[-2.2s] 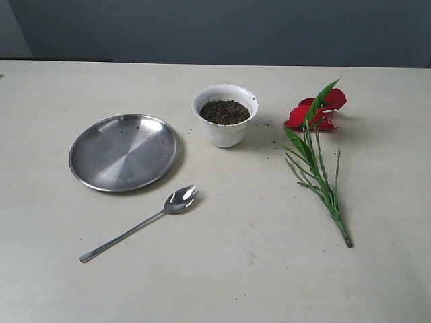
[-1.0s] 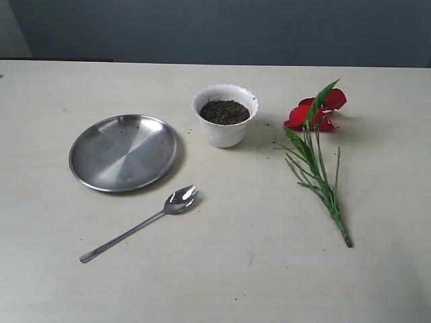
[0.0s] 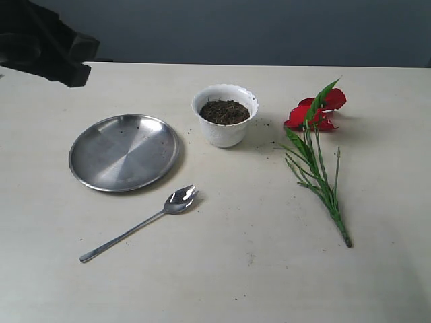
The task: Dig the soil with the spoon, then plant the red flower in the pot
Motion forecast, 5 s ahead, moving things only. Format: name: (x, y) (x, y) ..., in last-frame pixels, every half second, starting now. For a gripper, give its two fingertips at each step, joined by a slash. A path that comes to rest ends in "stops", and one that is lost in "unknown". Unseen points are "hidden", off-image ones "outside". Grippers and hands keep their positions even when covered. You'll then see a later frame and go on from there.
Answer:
black robot gripper: (81, 81)/(93, 48) (108, 66)/(119, 40) (127, 93)/(138, 72) (142, 146)/(152, 132) (154, 192)/(162, 182) (158, 209)/(157, 194) (171, 219)/(160, 206) (164, 221)/(150, 210) (169, 227)/(152, 215) (171, 231)/(152, 217) (169, 233)/(149, 219)

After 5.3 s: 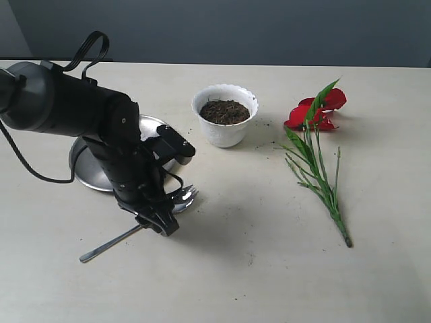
long metal spork spoon: (143, 223) (143, 223) (143, 223) (143, 223) (143, 222) (143, 221) (140, 199) (121, 126) (133, 104) (136, 101) (136, 99)
black robot gripper: (170, 233)/(150, 219) (172, 236)/(152, 219) (171, 235)/(153, 219) (169, 234)/(154, 219) (168, 233)/(157, 219) (168, 233)/(160, 221) (163, 215)/(156, 204) (132, 164)/(129, 151) (138, 147)/(136, 136) (140, 145)/(138, 134) (140, 144)/(138, 133)

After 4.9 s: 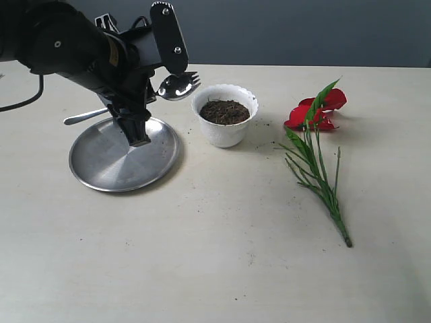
long metal spork spoon: (136, 101) (137, 93) (120, 76) (145, 52) (183, 51) (212, 51) (227, 41) (222, 37) (228, 47) (223, 59) (221, 70)
black robot gripper: (140, 145)/(138, 134) (140, 140)/(137, 129) (107, 128)/(114, 122) (143, 88)/(150, 85) (183, 83)/(191, 81) (210, 83)/(218, 83) (226, 72)/(233, 71) (221, 65)/(229, 64) (227, 71)/(234, 70) (222, 81)/(229, 81) (219, 91)/(227, 90)

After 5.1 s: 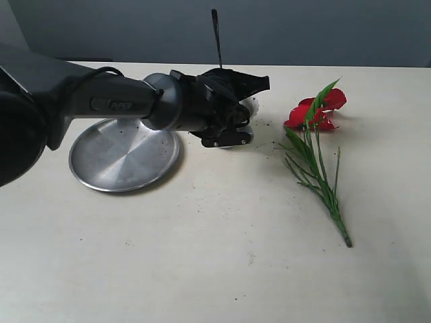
long metal spork spoon: (221, 71) (218, 68) (229, 53) (229, 58) (226, 65) (225, 66) (223, 58) (225, 59) (231, 70) (234, 76) (231, 64)
white pot of soil: (226, 116) (230, 120) (230, 120) (230, 120) (230, 121) (231, 121) (231, 121) (232, 122) stops
black robot gripper: (220, 92)/(227, 92) (217, 90)/(224, 90) (228, 76)/(235, 75) (227, 80)/(234, 79) (224, 86)/(231, 85) (223, 88)/(231, 87) (222, 80)/(229, 80) (224, 81)/(231, 81) (229, 91)/(236, 90) (232, 97)/(240, 96) (230, 87)/(237, 86)

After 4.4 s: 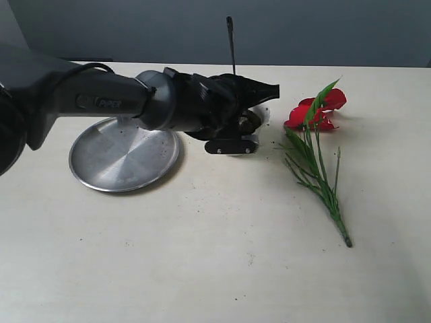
long metal spork spoon: (235, 78) (232, 67) (229, 55) (226, 51) (225, 75) (224, 73) (222, 51) (209, 52) (199, 63) (190, 77) (181, 90)
black robot gripper: (233, 99)/(240, 98) (230, 89)/(238, 88) (227, 78)/(235, 78) (224, 74)/(232, 74) (222, 97)/(230, 96) (221, 96)/(228, 96) (220, 79)/(227, 77) (207, 84)/(213, 79) (203, 104)/(206, 96) (200, 126)/(200, 116) (197, 149)/(194, 137)

